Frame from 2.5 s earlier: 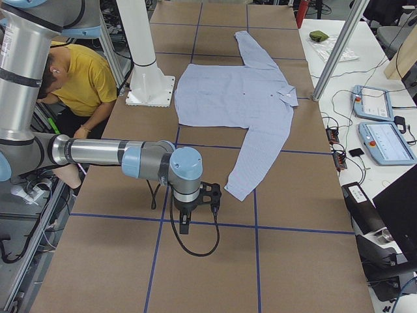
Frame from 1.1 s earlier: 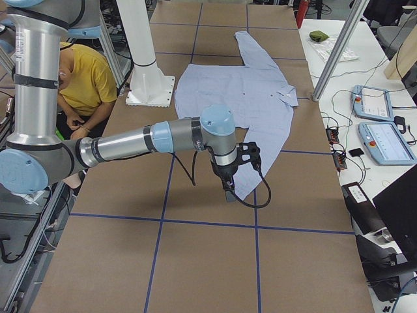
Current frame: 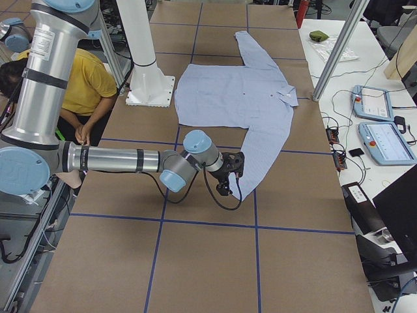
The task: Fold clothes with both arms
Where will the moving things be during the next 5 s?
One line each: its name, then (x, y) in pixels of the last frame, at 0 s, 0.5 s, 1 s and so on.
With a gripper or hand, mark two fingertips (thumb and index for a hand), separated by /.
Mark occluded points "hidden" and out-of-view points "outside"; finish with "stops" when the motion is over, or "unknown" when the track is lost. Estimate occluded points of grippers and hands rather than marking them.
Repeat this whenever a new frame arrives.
light blue shirt: (241, 104) (241, 104) (241, 104) (241, 104) (241, 104) (241, 104) (239, 101) (238, 97) (237, 94) stops
hand on the left: (83, 136)/(82, 143) outside outside outside outside outside outside outside (81, 122)/(83, 127) stops
hand on the right: (81, 136)/(83, 143) (82, 134)/(83, 140) (83, 132)/(83, 138) outside outside outside outside outside (83, 123)/(80, 128) stops
robot's right gripper: (233, 172)/(230, 192) (232, 173)/(228, 189) (233, 177)/(230, 191) (233, 180)/(230, 193) (232, 182)/(230, 192) (232, 183)/(231, 185) (240, 161)/(240, 163) (265, 109)/(265, 110) (267, 78)/(267, 80) (261, 66)/(261, 67) (256, 66)/(255, 68)

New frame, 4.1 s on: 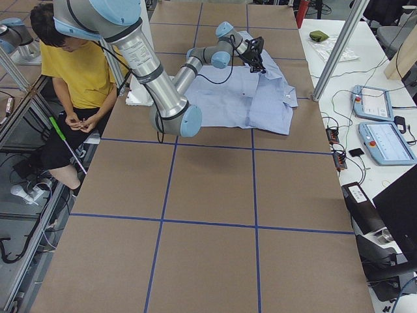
robot's left gripper: outside outside outside outside outside (245, 10)/(240, 16) (240, 22)/(237, 26) (238, 28)/(236, 32) (240, 32)/(239, 35) (239, 34)/(238, 35) (237, 35)/(237, 35)
robot's right gripper: (265, 73)/(265, 74) (259, 66)/(259, 67) (256, 63)/(255, 67) (258, 58)/(254, 66) (266, 67)/(263, 76) (274, 82)/(274, 94) (274, 104)/(278, 119) (269, 114)/(275, 131) (266, 115)/(271, 132) stops

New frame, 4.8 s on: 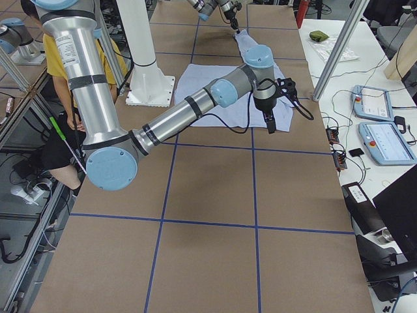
robot's left gripper: (238, 34)/(238, 34) (236, 36)/(236, 36) (246, 38)/(246, 38) (257, 47)/(257, 47) (255, 67)/(255, 67) (252, 80)/(252, 80) (239, 97)/(239, 97) (233, 91)/(231, 95) (224, 69)/(219, 73) (213, 61)/(209, 66) (200, 61)/(196, 66)
robot's right gripper: (266, 115)/(271, 132) (266, 115)/(271, 132) (266, 116)/(271, 133) (266, 116)/(271, 133) (266, 117)/(271, 134) (266, 117)/(270, 134) (266, 117)/(270, 135) (262, 111)/(264, 129) (238, 103)/(236, 119) (207, 101)/(202, 115) (193, 101)/(187, 114)

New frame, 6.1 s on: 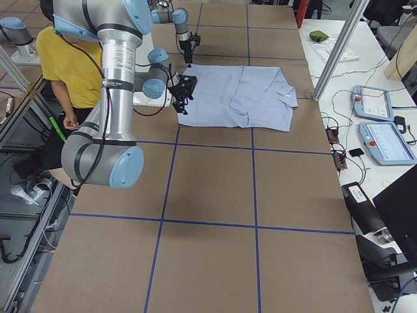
robot's right gripper: (192, 100)/(186, 114) (192, 101)/(186, 114) (192, 100)/(186, 114) (192, 101)/(187, 115) (191, 109)/(187, 121) (188, 117)/(184, 125) (184, 119)/(182, 127) (182, 121)/(181, 127) (181, 123)/(180, 126) (180, 124)/(179, 124) (178, 114)/(178, 114)

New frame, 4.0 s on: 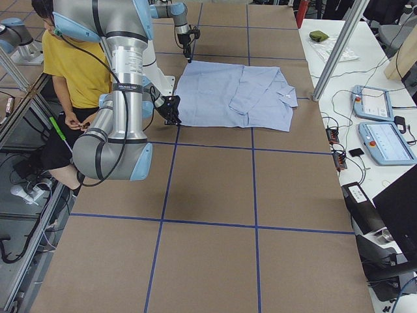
light blue shirt: (234, 96) (234, 95) (233, 93) (226, 90) (226, 91) (232, 94) (237, 97) (238, 98) stops
robot's left gripper: (190, 63)/(190, 63) (190, 63)/(190, 63) (189, 60)/(189, 61) (180, 40)/(180, 40) (189, 33)/(189, 33) (220, 41)/(220, 41) (242, 45)/(242, 45) (254, 61)/(254, 61) (258, 69)/(258, 69) stops
robot's right gripper: (181, 123)/(180, 126) (180, 124)/(179, 125) (178, 114)/(178, 114) (170, 88)/(170, 88) (188, 82)/(188, 82) (218, 83)/(218, 83) (247, 96)/(247, 97) (258, 110)/(257, 110) (262, 122)/(262, 123) (263, 124)/(262, 124) (264, 117)/(262, 121)

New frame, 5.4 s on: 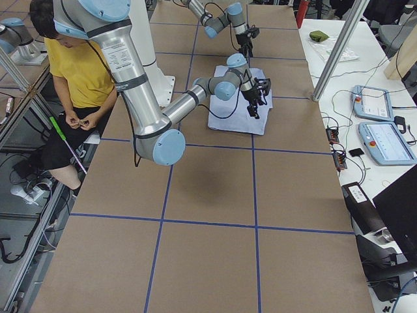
light blue shirt: (239, 100) (239, 100) (239, 100) (239, 100) (240, 97) (242, 92) (248, 88) (257, 87) (264, 86) stops
robot's left gripper: (252, 60)/(247, 65) (234, 62)/(229, 66) (222, 69)/(218, 73) (219, 71)/(217, 73) (218, 68)/(218, 68) (237, 58)/(237, 58) (269, 58)/(269, 58) (291, 58)/(291, 58) (283, 54)/(281, 58) (276, 51)/(273, 58) (274, 51)/(271, 57)
robot's right gripper: (261, 107)/(258, 118) (260, 105)/(257, 118) (260, 105)/(257, 118) (260, 105)/(257, 117) (260, 105)/(256, 117) (258, 103)/(255, 116) (254, 98)/(250, 111) (247, 91)/(244, 104) (240, 89)/(234, 101) (232, 89)/(223, 98) (230, 94)/(221, 102)

